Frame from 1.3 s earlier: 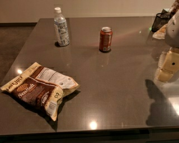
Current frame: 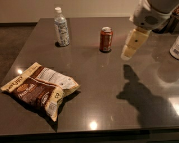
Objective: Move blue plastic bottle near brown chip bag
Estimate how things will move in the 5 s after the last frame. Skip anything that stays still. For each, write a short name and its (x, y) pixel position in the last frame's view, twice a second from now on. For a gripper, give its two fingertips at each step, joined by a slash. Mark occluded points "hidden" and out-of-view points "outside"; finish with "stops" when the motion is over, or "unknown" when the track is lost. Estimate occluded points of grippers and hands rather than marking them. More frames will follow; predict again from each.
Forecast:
robot gripper: (125, 59)/(124, 51) (111, 49)/(112, 43) (97, 43)/(100, 36) (85, 39)/(90, 32) (74, 37)/(80, 30) (65, 36)/(72, 29) (58, 35)/(67, 28) (52, 35)/(63, 28) (51, 33)/(59, 27) (52, 31)/(58, 27) (53, 30)/(58, 26)

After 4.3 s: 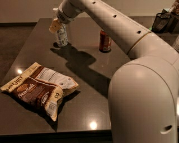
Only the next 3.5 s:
clear plastic water bottle: (60, 29) (61, 29) (61, 28) (63, 36) (64, 41) (63, 47) (62, 50) (62, 52)
robot gripper: (51, 32)/(57, 27) (53, 30)/(58, 26) (54, 29)/(59, 25) (57, 38)/(61, 33) (58, 44)/(61, 38) (58, 49)/(61, 43) (57, 53)/(60, 46) (57, 54)/(60, 47)

